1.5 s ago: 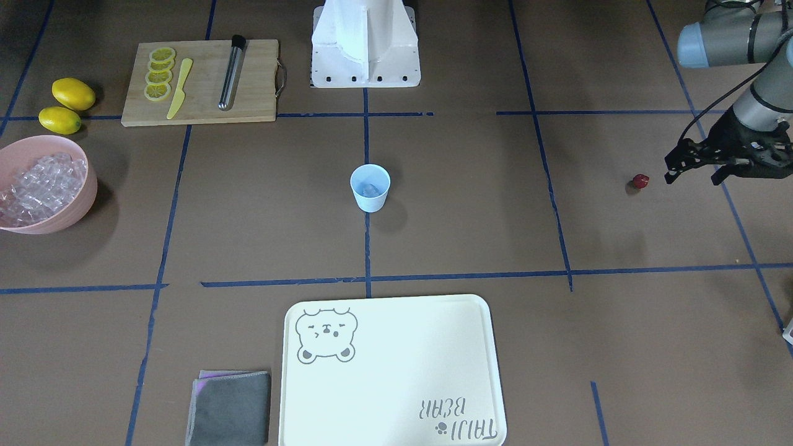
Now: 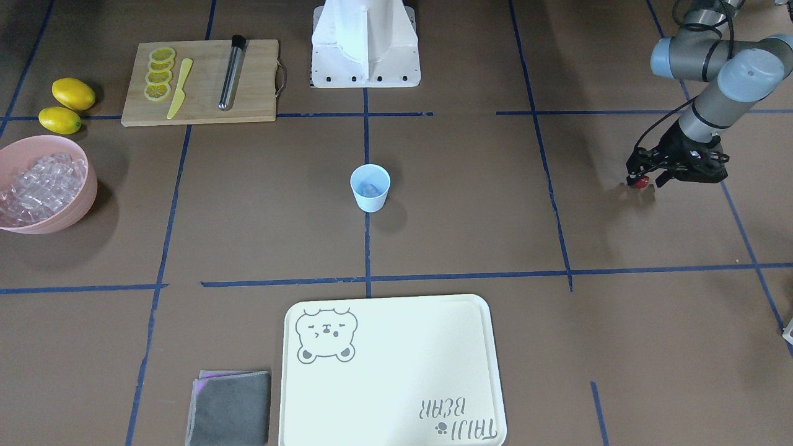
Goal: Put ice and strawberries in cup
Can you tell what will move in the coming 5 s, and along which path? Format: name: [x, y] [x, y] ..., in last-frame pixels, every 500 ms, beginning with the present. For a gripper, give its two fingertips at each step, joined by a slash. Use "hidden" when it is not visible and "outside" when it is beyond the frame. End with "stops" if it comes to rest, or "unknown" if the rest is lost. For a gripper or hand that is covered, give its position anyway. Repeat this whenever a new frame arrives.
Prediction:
red strawberry: [639, 181] [623, 162] [607, 143] [591, 124] [504, 123] [457, 141] [418, 163] [380, 185] [372, 191] stops
black robot gripper: [631, 183]/[658, 186] [614, 165]/[638, 167] [597, 146]/[619, 148] [580, 127]/[600, 129] [493, 127]/[513, 127] [443, 140]/[467, 138] [401, 154]/[431, 152] [360, 169]/[394, 167] [419, 172]/[460, 174] [508, 172]/[556, 178] [597, 172]/[652, 183]

